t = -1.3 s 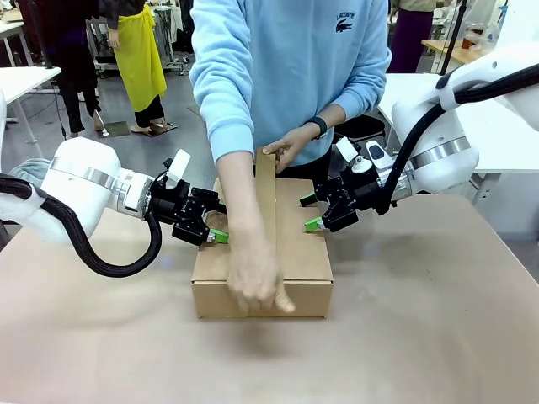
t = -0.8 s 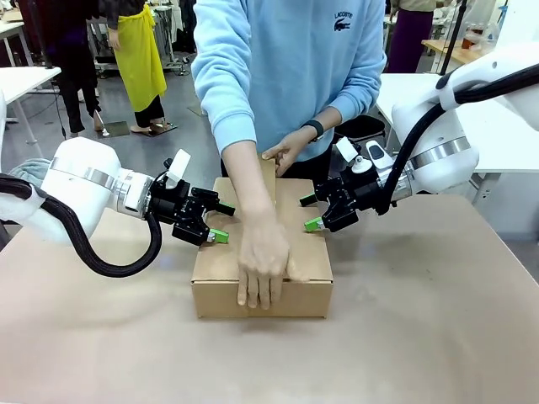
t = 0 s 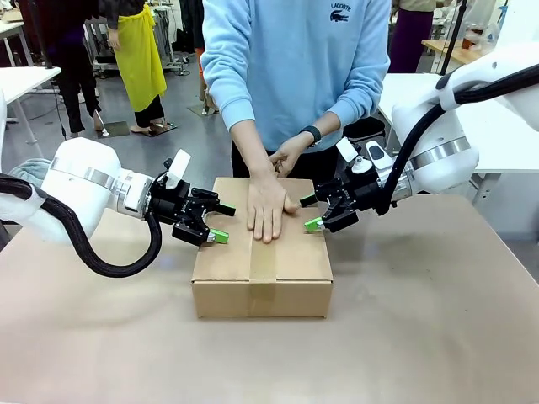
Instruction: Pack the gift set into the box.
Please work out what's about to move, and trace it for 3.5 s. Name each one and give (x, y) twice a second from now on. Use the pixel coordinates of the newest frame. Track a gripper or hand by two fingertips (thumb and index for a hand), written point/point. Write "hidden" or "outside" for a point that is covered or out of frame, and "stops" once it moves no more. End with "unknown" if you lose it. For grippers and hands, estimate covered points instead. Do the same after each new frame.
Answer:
hand on the left: (298, 207)/(276, 237) (291, 177)/(274, 199) (284, 179)/(276, 192) (286, 177)/(281, 189) (260, 179)/(256, 191) (228, 189)/(222, 202) (230, 186)/(226, 199) (232, 183)/(227, 196)
hand on the right: (268, 161)/(273, 173) (272, 157)/(276, 173) (306, 162)/(315, 178) (311, 176)/(319, 188) (317, 180)/(321, 193) (323, 184)/(326, 195) (319, 191)/(327, 198) (327, 193)/(333, 201)
robot's left gripper: (228, 240)/(235, 213) (228, 240)/(235, 213) (228, 240)/(235, 213) (228, 240)/(235, 213) (228, 240)/(235, 213) (219, 234)/(231, 207) (58, 169)/(84, 137) (43, 172)/(66, 140)
robot's right gripper: (301, 206)/(305, 227) (301, 206)/(305, 227) (301, 206)/(305, 227) (301, 206)/(305, 227) (301, 205)/(305, 227) (301, 199)/(308, 220) (417, 133)/(431, 152) (433, 139)/(444, 158)

